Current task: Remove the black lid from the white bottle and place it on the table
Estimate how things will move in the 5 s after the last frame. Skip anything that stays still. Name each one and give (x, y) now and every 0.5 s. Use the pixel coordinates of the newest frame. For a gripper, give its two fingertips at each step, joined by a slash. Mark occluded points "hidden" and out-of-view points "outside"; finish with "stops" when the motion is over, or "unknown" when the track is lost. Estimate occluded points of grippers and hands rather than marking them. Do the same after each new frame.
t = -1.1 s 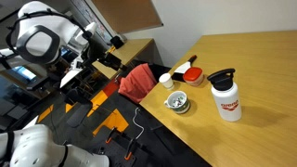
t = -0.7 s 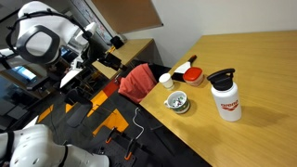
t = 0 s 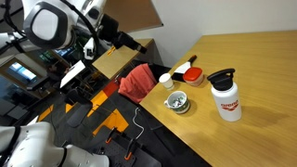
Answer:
black bottle lid: (221, 80) (221, 80) (221, 80) (221, 80) (221, 80) (221, 80) (221, 80) (221, 80) (221, 79) (221, 75) (221, 64)
gripper: (146, 50)/(140, 46) (173, 67)/(169, 57) (178, 66)/(174, 54) (196, 67)/(194, 51) (212, 69)/(208, 55) (224, 81)/(216, 64) (225, 83)/(216, 67) (223, 82)/(215, 69) (222, 79)/(220, 75) (224, 75)/(223, 73) (223, 64)/(222, 62)

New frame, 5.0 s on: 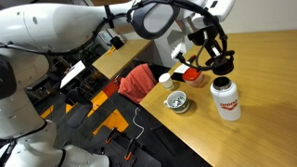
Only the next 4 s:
black bottle lid: (221, 64) (212, 58) (203, 53) (208, 59) (210, 61) (212, 67) (212, 74) (212, 81) (212, 85)
gripper: (223, 64)/(222, 62) (212, 52)/(211, 51) (205, 54)/(204, 53) (209, 60)/(208, 58) (209, 61)/(209, 60) (214, 67)/(214, 66) (213, 71)/(213, 70) (214, 74)/(213, 72) (215, 69)/(212, 62)

